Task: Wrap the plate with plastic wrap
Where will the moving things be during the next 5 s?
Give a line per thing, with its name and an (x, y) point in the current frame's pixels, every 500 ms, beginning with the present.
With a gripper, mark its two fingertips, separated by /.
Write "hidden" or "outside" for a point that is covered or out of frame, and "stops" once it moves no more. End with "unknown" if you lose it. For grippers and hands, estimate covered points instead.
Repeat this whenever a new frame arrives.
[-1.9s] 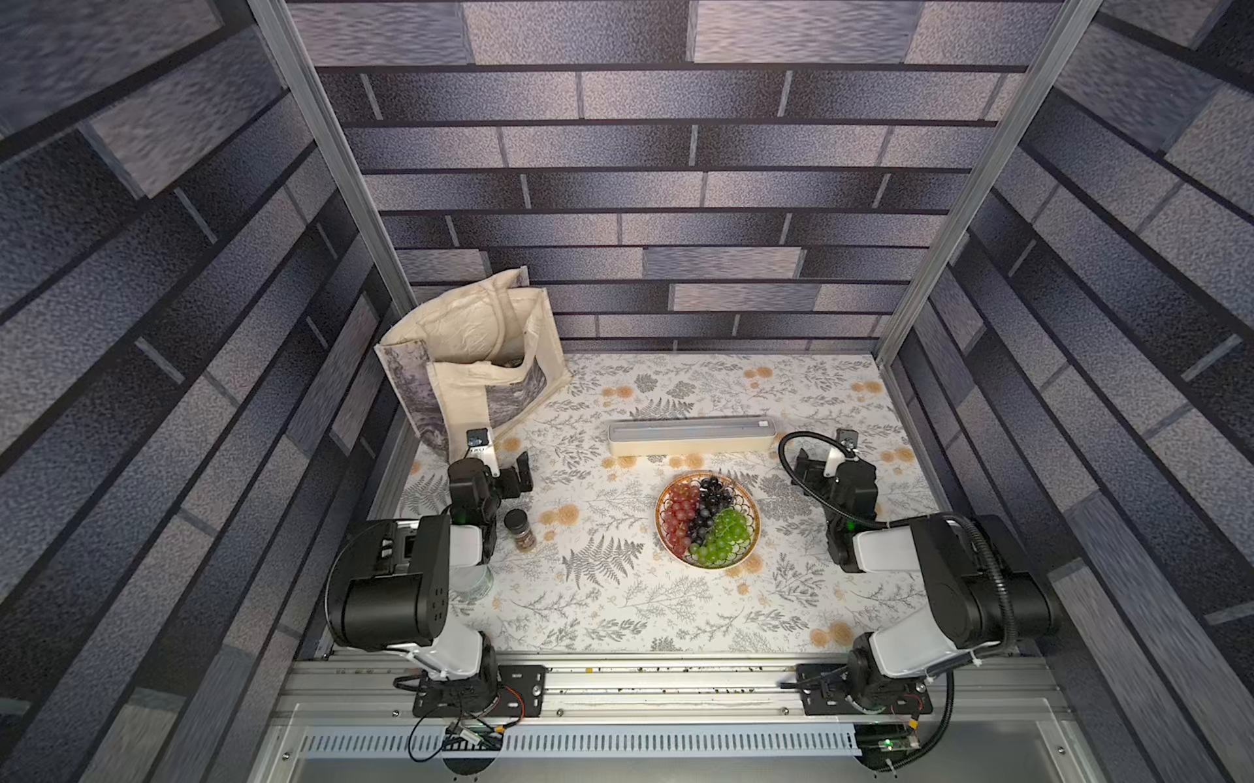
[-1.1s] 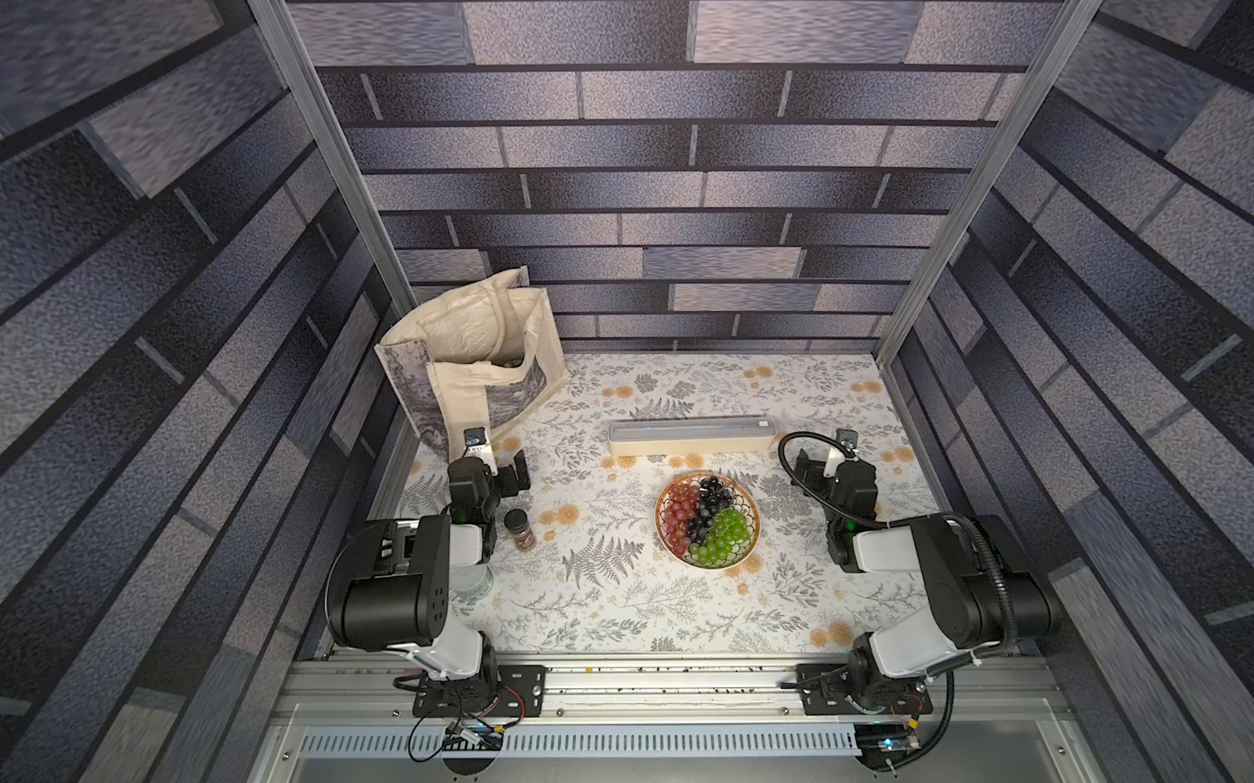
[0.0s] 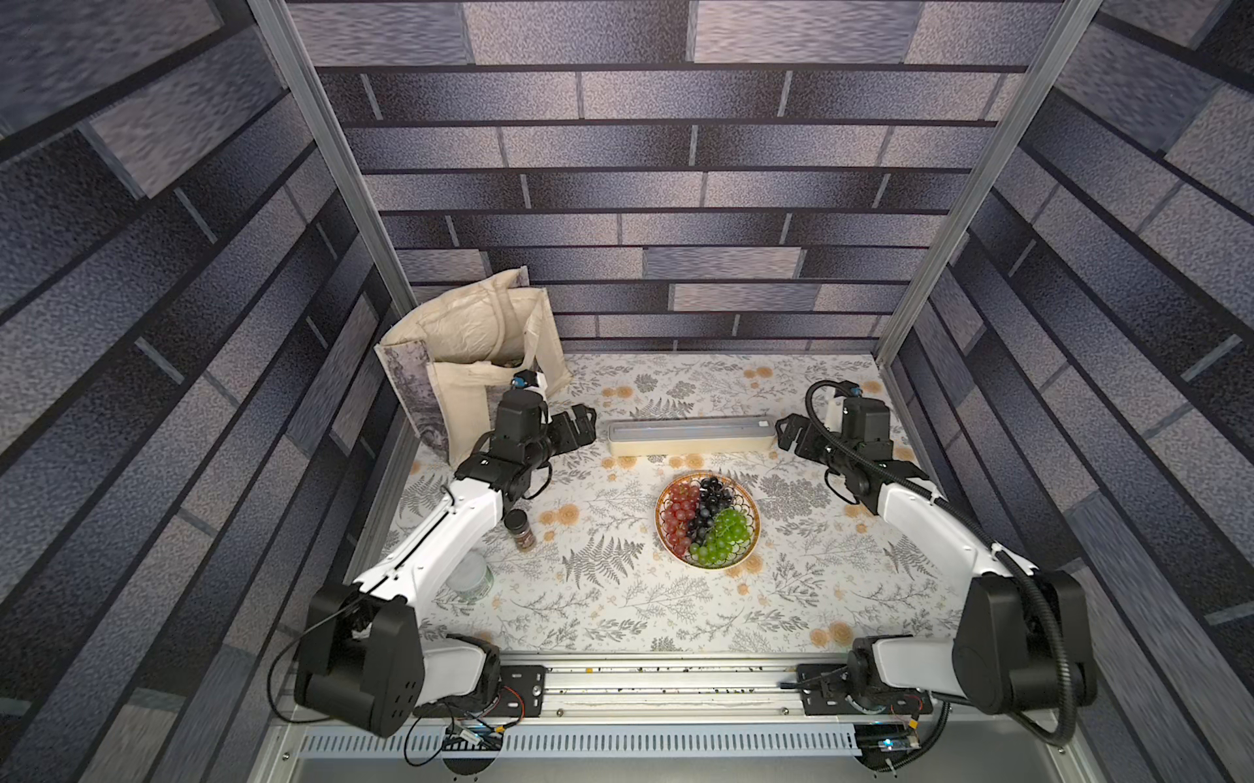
robot's left gripper: (551, 426)/(593, 413) (594, 422)/(629, 405) (609, 423)/(637, 409) (615, 423)/(640, 411) (619, 424)/(644, 412) (623, 425)/(648, 414) (635, 428)/(658, 418) (640, 421)/(663, 413) (601, 396)/(622, 408) (623, 414)/(636, 426) (623, 417)/(635, 428)
robot's right gripper: (778, 423)/(819, 437) (762, 410)/(801, 423) (757, 414)/(794, 427) (756, 418)/(793, 432) (746, 417)/(780, 432) (741, 416)/(768, 430) (736, 433)/(760, 449) (737, 432)/(762, 446) (753, 436)/(783, 439) stops

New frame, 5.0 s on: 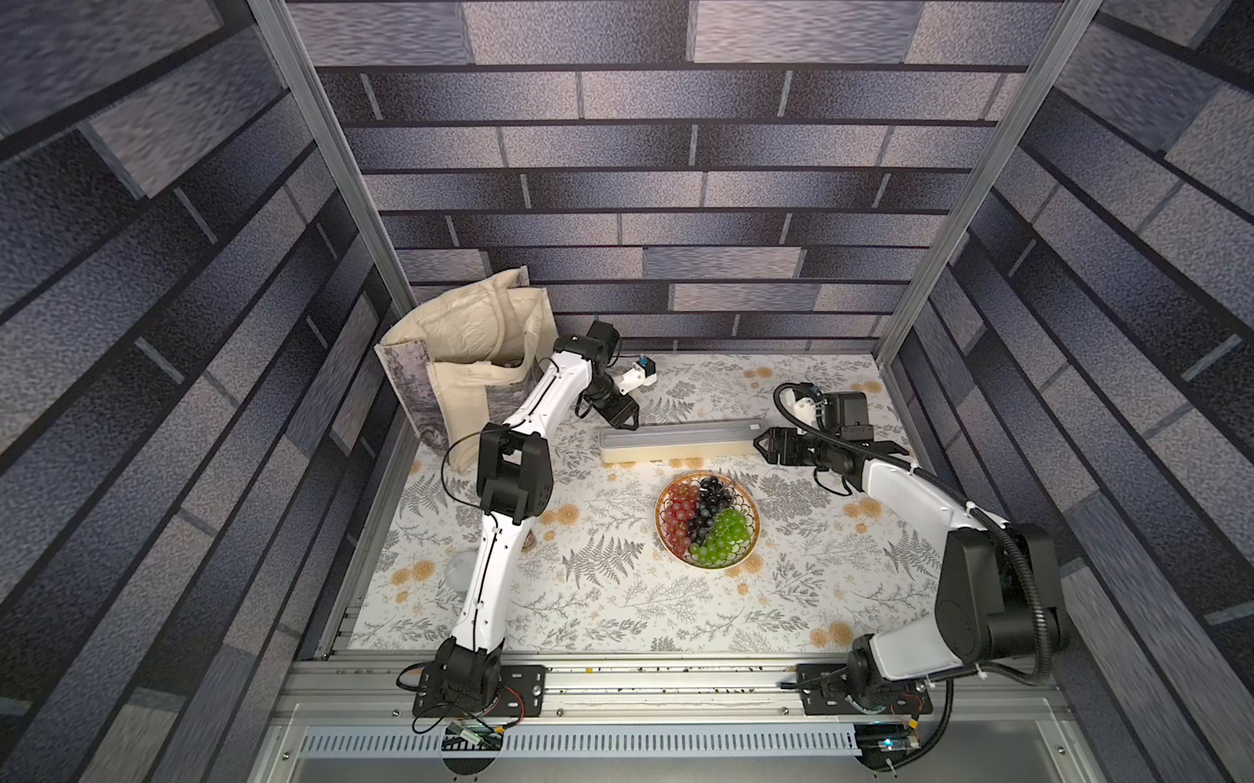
robot's right gripper: (756, 442)/(786, 443) (758, 439)/(788, 440) (748, 436)/(776, 436) (701, 420)/(716, 406) (656, 423)/(665, 403) (658, 422)/(663, 411) (667, 424)/(671, 414) (688, 421)/(692, 413) (715, 423)/(718, 415) (715, 433)/(718, 426) (716, 436)/(717, 436)

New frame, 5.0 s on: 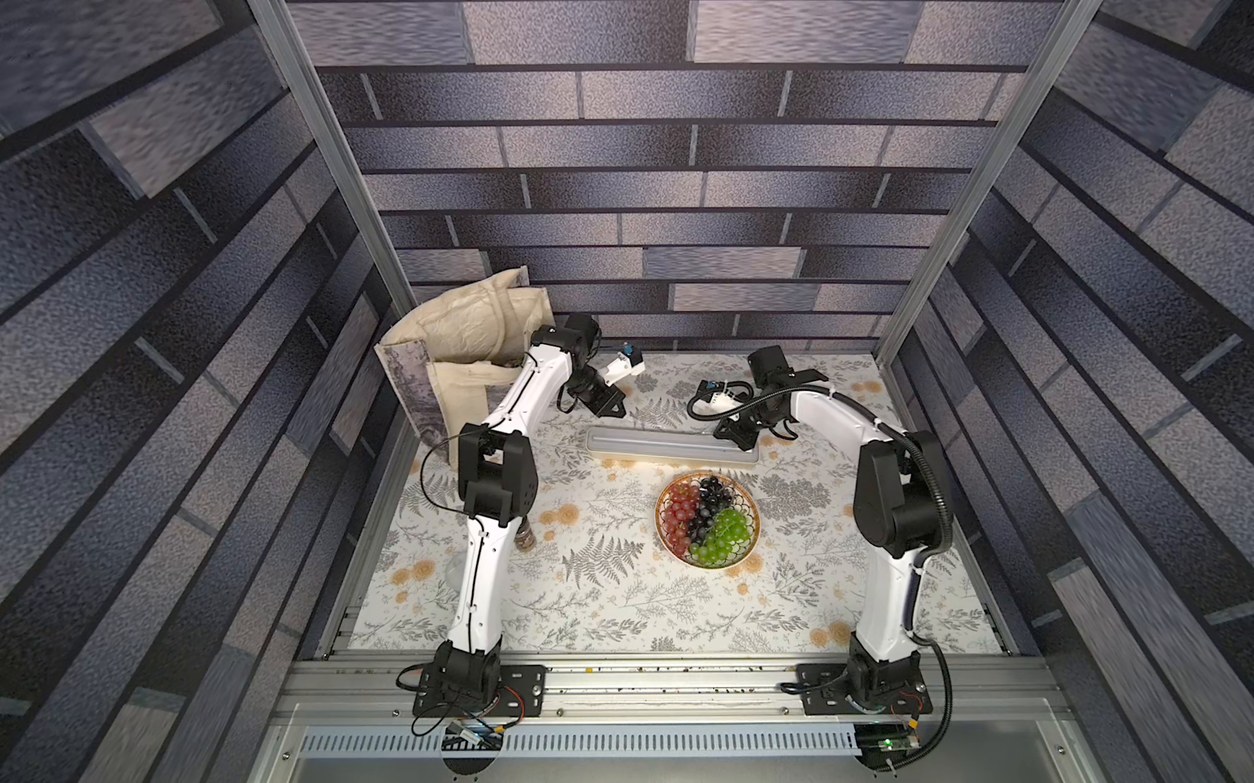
cream plastic wrap dispenser box: (672, 446) (674, 444) (676, 442) (668, 435) (672, 437) (668, 437) (676, 437) (682, 430) (684, 429) (688, 426) (691, 422)
clear plastic wrap sheet: (678, 431) (679, 428) (680, 425) (678, 415) (678, 417) (674, 417) (679, 416) (684, 411) (686, 408) (688, 402) (689, 395)
robot's left gripper: (622, 414)/(622, 415) (622, 412)/(622, 413) (623, 412)/(624, 412) (627, 399)/(627, 399) (629, 398)/(630, 399) (628, 399)/(628, 400) (626, 402)/(627, 402) (625, 392)/(626, 393) (627, 388)/(627, 389) (629, 379)/(630, 380) (631, 372)/(632, 372)
robot's right gripper: (717, 435)/(717, 435) (721, 422)/(721, 421) (727, 413)/(727, 413) (735, 396)/(735, 396) (722, 414)/(731, 388) (706, 427)/(715, 394) (713, 421)/(714, 420) (726, 401)/(726, 401) (727, 395)/(728, 395) (733, 384)/(733, 384) (737, 375)/(737, 375)

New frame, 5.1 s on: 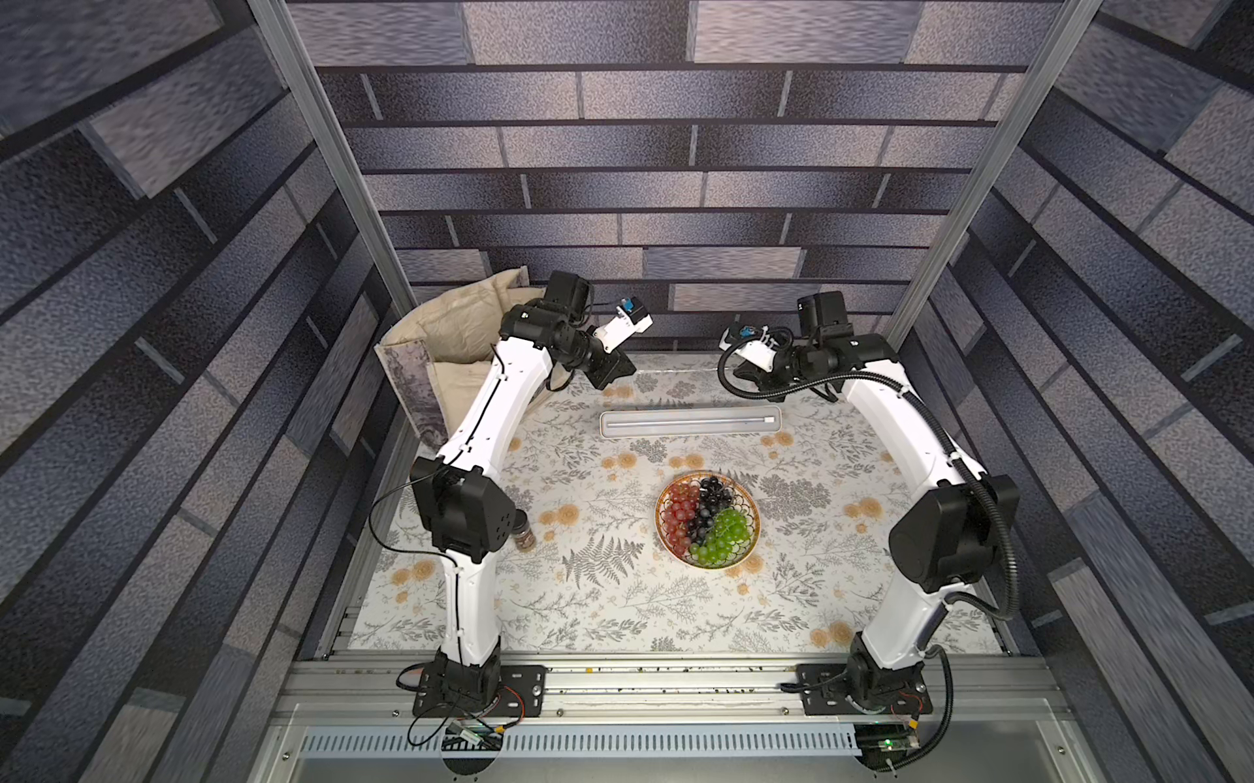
clear plastic wrap sheet: (690, 393) (694, 391) (692, 390) (692, 386) (694, 372) (694, 363) stops
robot's left gripper: (632, 370)/(632, 371) (635, 368)/(635, 368) (633, 363)/(634, 363) (634, 354)/(634, 355) (633, 335)/(633, 336) (633, 323)/(633, 324) (632, 315)/(633, 315) stops
robot's right gripper: (738, 373)/(738, 372) (743, 367)/(743, 366) (744, 363)/(744, 362) (745, 358)/(745, 357) (749, 336)/(750, 335) (752, 325)/(753, 324) (754, 317)/(755, 317) stops

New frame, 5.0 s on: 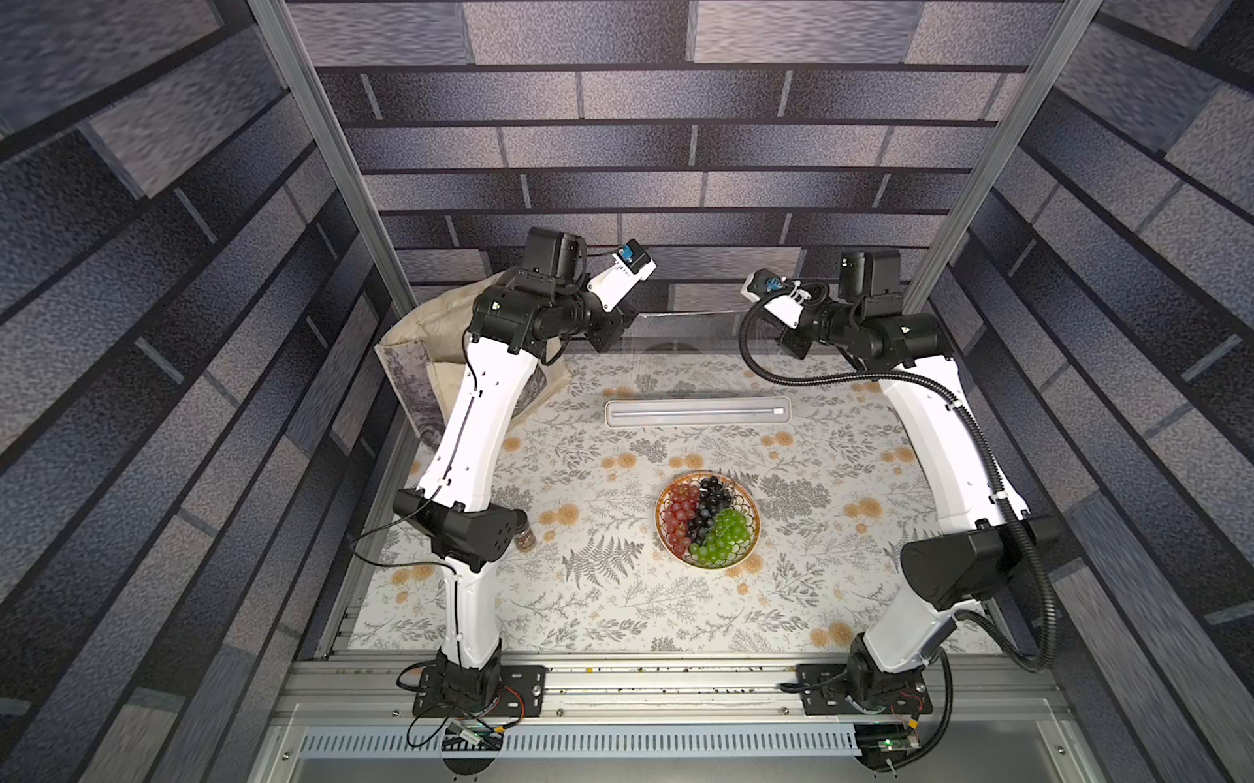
cream plastic wrap dispenser box: (698, 411) (699, 416) (695, 420) (694, 423) (694, 427) (693, 431) (691, 435) (686, 438) (690, 438) (694, 440) (696, 447)
clear plastic wrap sheet: (699, 360) (699, 362) (698, 364) (698, 366) (698, 367) (698, 370) (697, 372) (694, 376) (694, 380) (699, 431) (702, 487)
robot's left gripper: (634, 313)/(634, 313) (634, 313)/(634, 313) (634, 313)/(635, 314) (633, 313)/(633, 314) (633, 315)/(634, 316) (633, 316)/(633, 317) (633, 316)/(633, 317) (632, 318)/(633, 318) (633, 325)/(634, 326) (640, 443)/(640, 444) (649, 546)/(650, 546)
robot's right gripper: (760, 312)/(760, 311) (761, 313)/(761, 312) (761, 317)/(761, 316) (760, 317)/(761, 316) (759, 318)/(760, 318) (760, 318)/(760, 317) (760, 319)/(760, 318) (759, 326)/(759, 325) (757, 337)/(757, 336) (762, 437)/(762, 436) (767, 529)/(768, 528)

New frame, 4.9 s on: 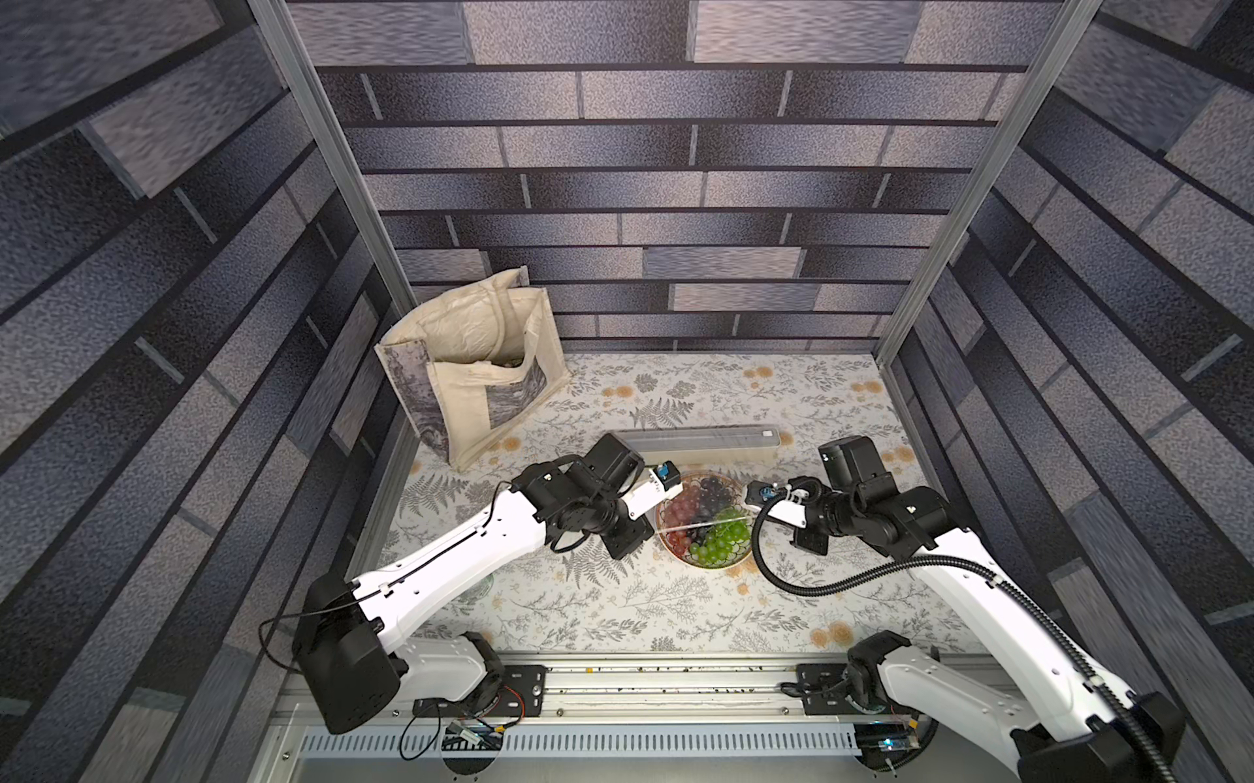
clear plastic wrap sheet: (701, 482) (705, 507) stops
robot's left gripper: (647, 533)/(648, 533) (648, 575)/(648, 575) (646, 587)/(646, 587) (647, 573)/(648, 574) (649, 564)/(650, 564) (630, 531)/(647, 542) (638, 554)/(666, 550) (659, 567)/(683, 558) (668, 561)/(691, 552) (671, 557)/(695, 547) (650, 548)/(677, 535)
robot's right gripper: (766, 517)/(766, 516) (766, 569)/(766, 568) (759, 581)/(759, 580) (758, 580)/(758, 579) (762, 587)/(767, 558) (733, 531)/(766, 501) (732, 561)/(768, 587) (720, 543)/(749, 577) (707, 525)/(732, 559) (708, 518)/(725, 556) (719, 530)/(741, 568)

